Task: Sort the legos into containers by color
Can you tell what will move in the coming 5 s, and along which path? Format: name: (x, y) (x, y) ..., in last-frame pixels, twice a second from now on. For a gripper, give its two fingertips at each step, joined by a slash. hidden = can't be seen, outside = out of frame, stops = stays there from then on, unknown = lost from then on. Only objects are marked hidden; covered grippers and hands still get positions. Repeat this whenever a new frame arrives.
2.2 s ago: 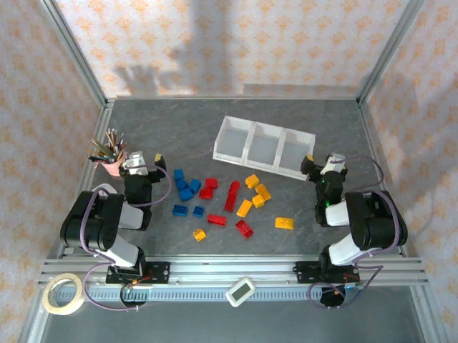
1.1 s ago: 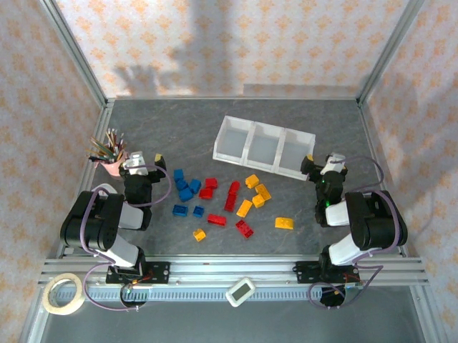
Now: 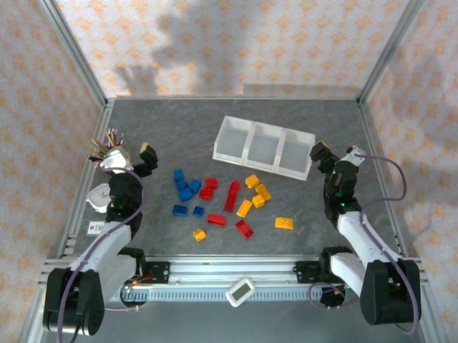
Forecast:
small red lego brick: (234, 188) (234, 188) (234, 188) (234, 188) hidden hidden hidden hidden hidden hidden (243, 137)
robot's left gripper: (120, 154)/(144, 144) (135, 162)/(156, 152) (182, 172)/(203, 168) (219, 175)/(239, 178) (227, 180)/(242, 183) (229, 182)/(238, 185) (230, 181)/(235, 183) (224, 152)/(230, 152) (232, 132)/(237, 131) (231, 127)/(242, 127) (214, 135)/(227, 134)
robot's right gripper: (323, 144)/(342, 158) (307, 153)/(326, 167) (279, 171)/(300, 180) (268, 184)/(288, 191) (267, 185)/(287, 192) (267, 185)/(287, 192) (266, 181)/(286, 188) (268, 166)/(287, 174) (266, 159)/(286, 167) (264, 156)/(285, 162) (260, 167)/(280, 172)

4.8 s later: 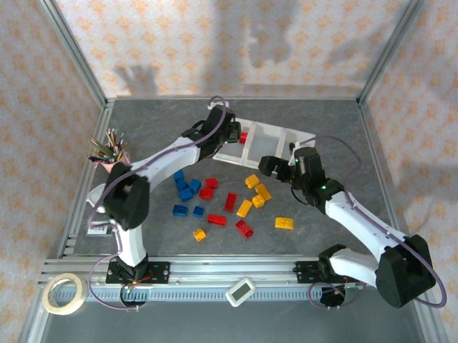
small red lego brick: (211, 183) (211, 183) (211, 183) (214, 186) (216, 188) (217, 188) (217, 187) hidden (233, 145) stops
robot's left gripper: (222, 128)/(235, 127) (202, 163)/(218, 162) (204, 177)/(220, 177) (207, 177)/(220, 177) (210, 179)/(223, 179) (211, 180)/(222, 180) (214, 169)/(224, 169) (222, 137)/(232, 136) (222, 132)/(236, 131) (208, 143)/(224, 141) (200, 182)/(217, 183)
robot's right gripper: (263, 162)/(283, 167) (252, 179)/(272, 183) (246, 181)/(266, 185) (246, 181)/(266, 185) (247, 182)/(267, 185) (247, 182)/(267, 185) (253, 174)/(273, 179) (258, 160)/(278, 166) (256, 158)/(277, 163) (250, 170)/(271, 173) (243, 195)/(263, 196)

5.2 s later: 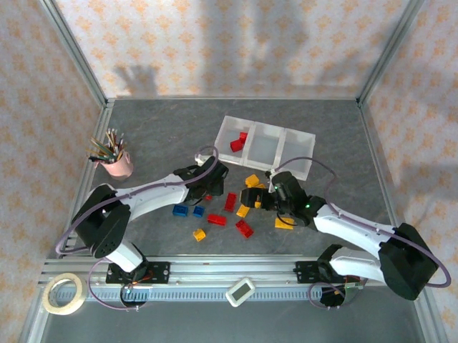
small red lego brick: (206, 194) hidden hidden hidden hidden hidden hidden (238, 134) stops
robot's left gripper: (200, 184)/(217, 184) (201, 190)/(217, 191) (200, 193)/(211, 194) (202, 191)/(209, 191) (216, 169)/(221, 169) (225, 132)/(230, 131) (226, 128)/(237, 127) (214, 143)/(229, 142) (215, 185)/(232, 185) (223, 194)/(238, 196) (226, 195)/(236, 197)
robot's right gripper: (243, 195)/(263, 197) (242, 194)/(262, 196) (242, 194)/(262, 196) (244, 190)/(264, 192) (255, 171)/(275, 176) (260, 159)/(280, 165) (259, 153)/(279, 158) (258, 167)/(278, 171) (257, 195)/(276, 198) (258, 191)/(277, 195) (257, 191)/(277, 195)

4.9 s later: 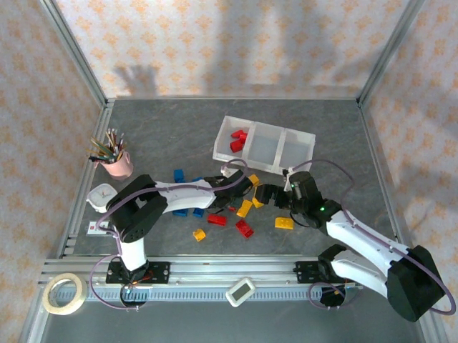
long red lego brick: (230, 202) (230, 201) hidden hidden hidden (233, 137) stops
robot's left gripper: (224, 196)/(236, 197) (230, 195)/(235, 196) (227, 168)/(232, 167) (227, 130)/(232, 130) (222, 127)/(234, 126) (206, 159)/(222, 158) (199, 205)/(218, 204) (205, 215)/(226, 216) (209, 216)/(229, 217) (217, 216)/(225, 217) (221, 197)/(227, 197)
robot's right gripper: (258, 191)/(277, 195) (257, 191)/(277, 194) (262, 175)/(282, 181) (260, 163)/(280, 169) (258, 158)/(278, 163) (251, 180)/(271, 183) (252, 200)/(272, 202) (252, 201)/(271, 203) (252, 200)/(271, 202) (252, 200)/(272, 202) (254, 188)/(274, 192)

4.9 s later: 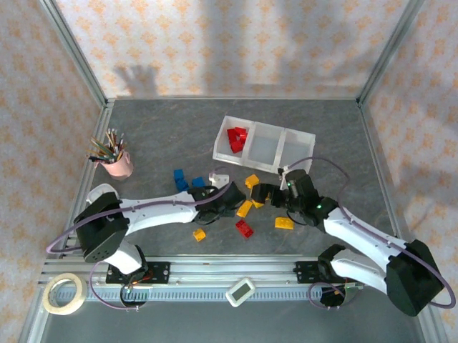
robot's left gripper: (220, 203)/(226, 203) (221, 139)/(227, 138) (228, 130)/(237, 130) (220, 134)/(236, 133) (221, 191)/(239, 192) (233, 225)/(255, 229) (237, 230)/(254, 231) (240, 227)/(254, 228) (242, 227)/(249, 227) (233, 201)/(240, 201) (224, 144)/(230, 142)
robot's right gripper: (253, 191)/(273, 194) (259, 171)/(280, 177) (261, 165)/(282, 171) (262, 166)/(283, 172) (266, 189)/(287, 195) (268, 194)/(289, 202) (274, 191)/(294, 200) (274, 191)/(294, 200) (273, 192)/(293, 200) (267, 183)/(286, 190) (266, 166)/(286, 174)

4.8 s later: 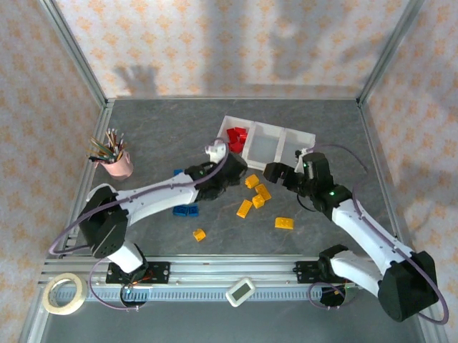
robot's left gripper: (224, 171)/(230, 170) (227, 132)/(234, 131) (222, 127)/(238, 124) (199, 167)/(223, 164) (194, 181)/(217, 179) (193, 183)/(216, 180) (192, 182)/(215, 179) (192, 179)/(215, 176) (192, 163)/(215, 157) (193, 158)/(215, 150) (188, 165)/(209, 157)
robot's right gripper: (267, 170)/(286, 177) (264, 157)/(283, 165) (262, 158)/(282, 165) (255, 173)/(278, 177) (256, 200)/(274, 200) (254, 203)/(267, 202) (252, 197)/(259, 197) (250, 177)/(257, 177) (259, 142)/(269, 144) (261, 137)/(277, 139) (260, 164)/(278, 165)

